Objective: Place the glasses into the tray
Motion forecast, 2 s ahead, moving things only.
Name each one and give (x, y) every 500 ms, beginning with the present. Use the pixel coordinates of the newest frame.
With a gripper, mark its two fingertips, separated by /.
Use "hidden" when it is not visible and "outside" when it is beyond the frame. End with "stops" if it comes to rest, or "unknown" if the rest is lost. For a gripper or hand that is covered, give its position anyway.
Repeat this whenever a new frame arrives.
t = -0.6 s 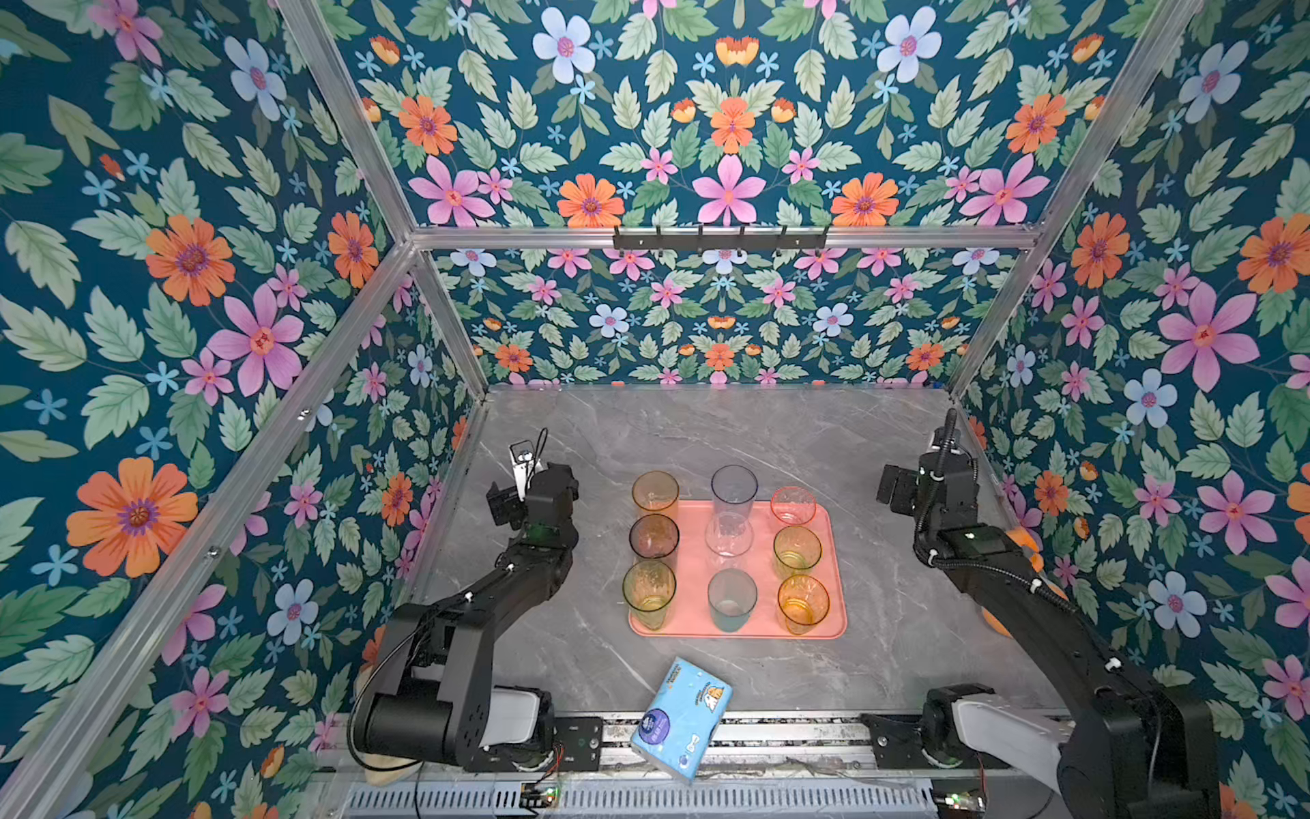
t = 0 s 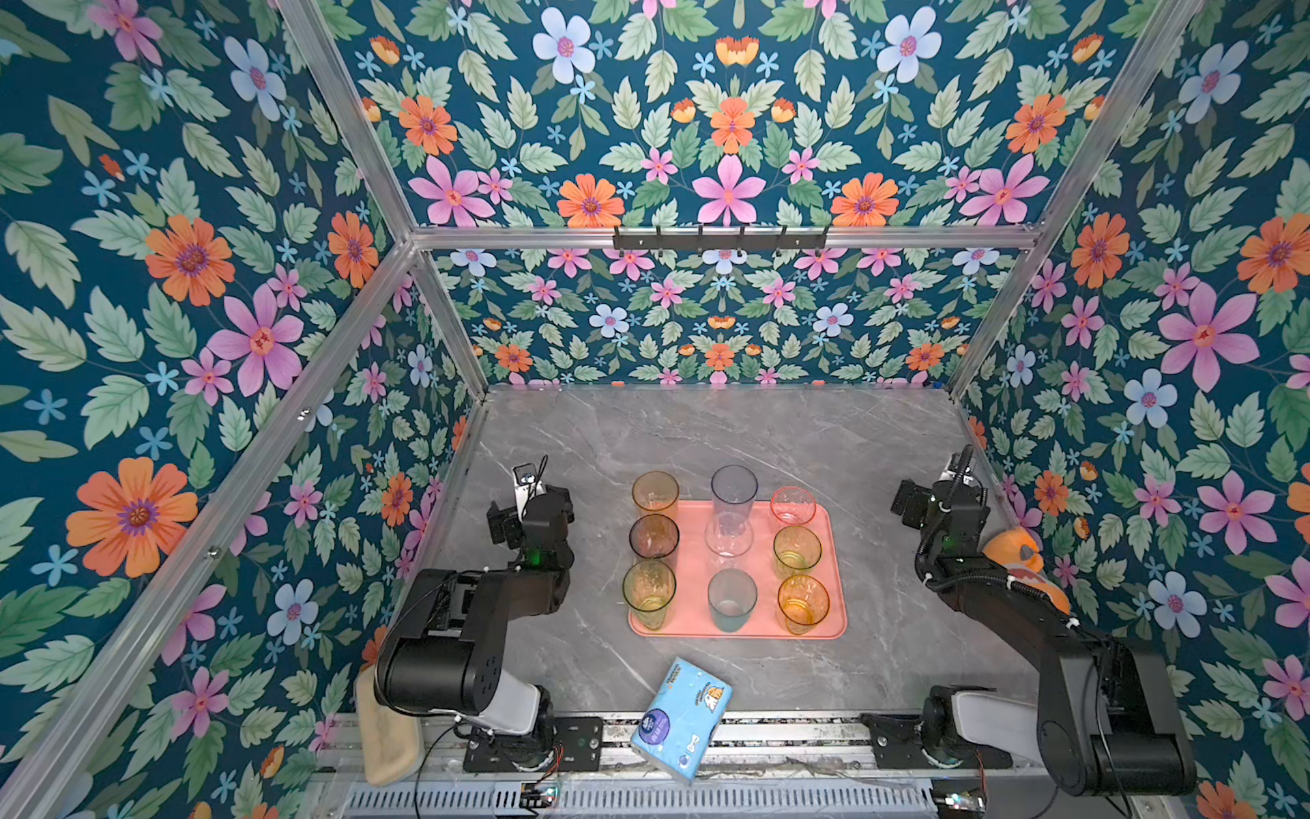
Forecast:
right gripper: (905, 481)/(966, 491) (909, 491)/(968, 502) (897, 491)/(956, 502) (878, 503)/(937, 510) (868, 500)/(927, 508)

